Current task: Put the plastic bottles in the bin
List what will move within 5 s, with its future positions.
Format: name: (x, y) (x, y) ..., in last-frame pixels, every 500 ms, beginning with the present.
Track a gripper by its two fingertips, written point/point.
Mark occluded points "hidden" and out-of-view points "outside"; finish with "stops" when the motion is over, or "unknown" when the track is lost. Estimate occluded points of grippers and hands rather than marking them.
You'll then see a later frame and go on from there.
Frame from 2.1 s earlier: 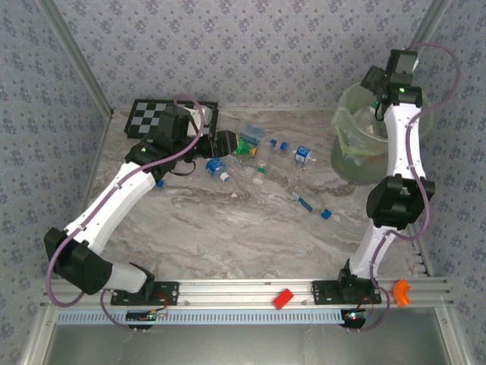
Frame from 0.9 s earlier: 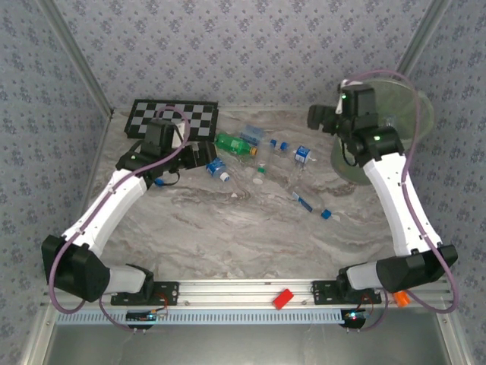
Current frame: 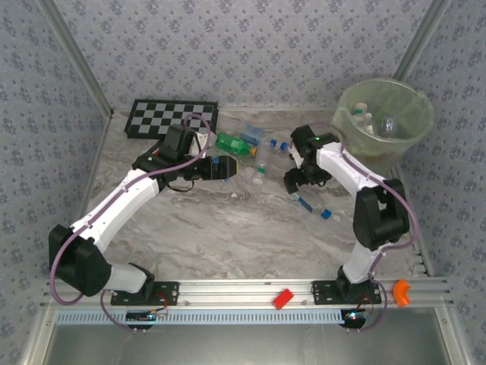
clear bottle with blue cap and narrow blue label: (309, 201) (308, 202) (307, 202) (307, 188) (323, 153) (382, 122) (395, 122) (400, 127) (395, 128) hidden (395, 128)
robot's left gripper: (213, 171)/(235, 169) (210, 173)/(232, 171) (209, 174)/(232, 172) (209, 174)/(231, 172) (211, 171)/(233, 170) (211, 170)/(233, 169) (210, 168)/(232, 166) (203, 166)/(226, 164) (191, 166)/(216, 162) (156, 170)/(180, 158) (150, 174)/(172, 161)
robot's right gripper: (294, 189)/(316, 181) (287, 197)/(307, 186) (290, 198)/(303, 190) (290, 180)/(301, 174) (311, 130)/(325, 127) (387, 84)/(404, 90) (435, 71)/(450, 81) (428, 72)/(458, 92) (416, 70)/(447, 90) (348, 91)/(380, 101) (310, 114)/(342, 114)

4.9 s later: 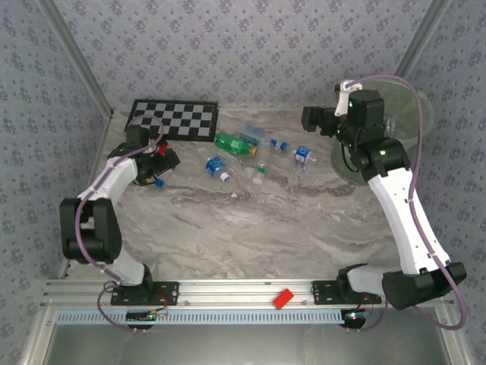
Pepsi bottle with blue cap: (172, 163) (172, 163) (168, 163) (171, 163) (172, 162) (174, 157) (200, 151) (227, 144) (253, 138) (273, 133) (297, 120)
robot's left gripper: (151, 176)/(173, 163) (151, 172)/(172, 161) (160, 184)/(178, 173) (167, 183)/(180, 176) (172, 183)/(178, 180) (173, 179)/(179, 177) (187, 166)/(194, 165) (220, 157)/(226, 159) (238, 162)/(244, 165) (242, 163)/(248, 167) (230, 154)/(255, 168)
robot's right gripper: (310, 110)/(342, 111) (314, 120)/(347, 120) (309, 121)/(341, 121) (307, 121)/(339, 121) (307, 124)/(338, 123) (311, 120)/(341, 125) (298, 113)/(320, 119) (262, 120)/(280, 123) (248, 121)/(265, 125) (252, 126)/(263, 129) (297, 102)/(308, 108)

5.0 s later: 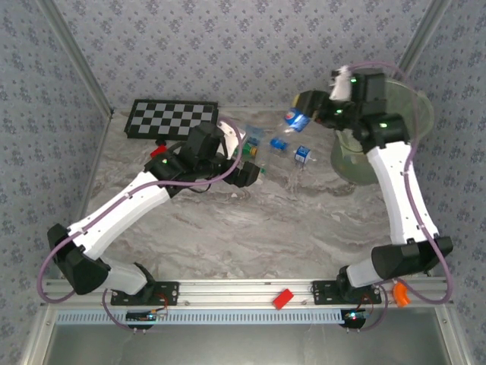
Pepsi bottle with blue cap: (297, 120) (374, 99) (393, 97) (381, 116) (377, 116) hidden (377, 116) stops
blue-labelled bottle with white cap: hidden hidden hidden (213, 164) (213, 164) (213, 164) (213, 164) (213, 164) (213, 164) (213, 163) (219, 155)
robot's left gripper: (230, 154)/(255, 169) (224, 155)/(250, 168) (217, 155)/(244, 167) (213, 158)/(240, 169) (208, 157)/(236, 165) (195, 159)/(220, 157) (205, 170)/(221, 163) (214, 176)/(228, 168) (216, 180)/(229, 173) (219, 180)/(225, 177) (213, 182)/(220, 180)
robot's right gripper: (296, 103)/(307, 109) (387, 78)/(401, 88) (405, 72)/(420, 82) (396, 65)/(424, 84) (397, 65)/(427, 84) (355, 92)/(387, 106) (332, 116)/(366, 125) (334, 121)/(369, 130) (335, 123)/(369, 131) (335, 123)/(369, 131) (315, 122)/(347, 129)

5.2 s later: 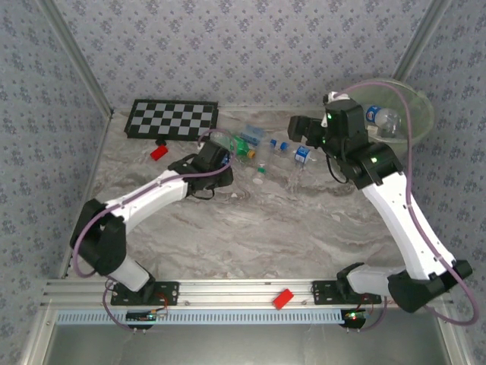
blue-labelled bottle with white cap: (222, 151) (247, 151) (257, 152) (263, 154) (279, 146) (320, 125) (364, 101) (387, 90) (377, 95) (366, 101) (362, 103)
robot's left gripper: (219, 176)/(226, 175) (235, 171)/(242, 174) (245, 170)/(252, 174) (249, 172)/(256, 176) (235, 160)/(261, 172) (213, 150)/(242, 155) (208, 151)/(237, 156) (201, 151)/(231, 154) (198, 151)/(228, 155) stops
robot's right gripper: (297, 122)/(329, 127) (269, 122)/(292, 127) (259, 127)/(278, 135) (257, 133)/(269, 139) (267, 128)/(279, 135) (346, 104)/(358, 116) (403, 79)/(416, 95) (391, 56)/(408, 67) (371, 76)/(390, 85) (367, 80)/(396, 94) (358, 77)/(390, 89)

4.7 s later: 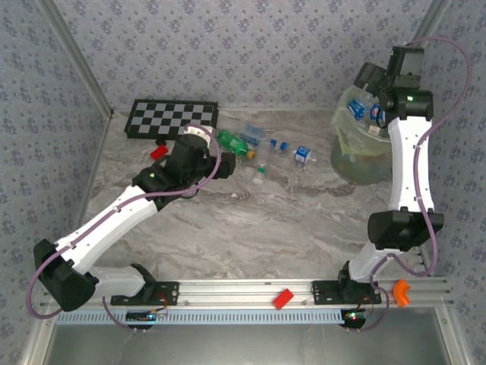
clear bottle with green cap: (264, 156) (264, 156) (264, 156) hidden hidden (265, 158) (272, 155) (274, 154) (274, 154) (277, 153) (281, 152)
robot's left gripper: (198, 152)/(228, 155) (204, 160)/(230, 163) (233, 171)/(251, 171) (249, 174)/(266, 175) (250, 178)/(263, 179) (252, 184)/(261, 186) (257, 175)/(266, 178) (253, 180)/(262, 184) (254, 178)/(263, 182) (256, 178)/(265, 182) (259, 175)/(271, 181)
robot's right gripper: (368, 75)/(399, 89) (339, 87)/(371, 97) (315, 128)/(347, 133) (312, 142)/(341, 147) (316, 139)/(345, 146) (311, 136)/(336, 144) (303, 134)/(317, 144) (272, 131)/(284, 141) (275, 140)/(287, 150) (273, 140)/(282, 149) (275, 142)/(281, 147)

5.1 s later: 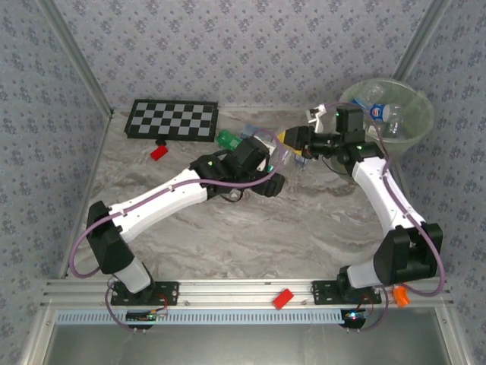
clear bottle with green cap: (282, 152) hidden hidden hidden hidden hidden hidden (397, 125) (399, 125) (401, 124) (403, 123)
robot's left gripper: (254, 171)/(277, 181) (239, 150)/(266, 157) (227, 149)/(253, 155) (220, 154)/(244, 158) (217, 152)/(241, 155) (216, 152)/(241, 155) (217, 153)/(241, 155) (216, 154)/(240, 156) (215, 155)/(239, 157) (215, 155)/(239, 157) (205, 150)/(229, 148)
robot's right gripper: (279, 139)/(285, 144) (335, 98)/(345, 104) (413, 65)/(432, 72) (422, 85)/(440, 90) (412, 104)/(428, 111) (411, 105)/(425, 113) (401, 105)/(416, 111) (394, 113)/(409, 120) (385, 110)/(414, 122) (398, 97)/(431, 111) (320, 116)/(352, 114)

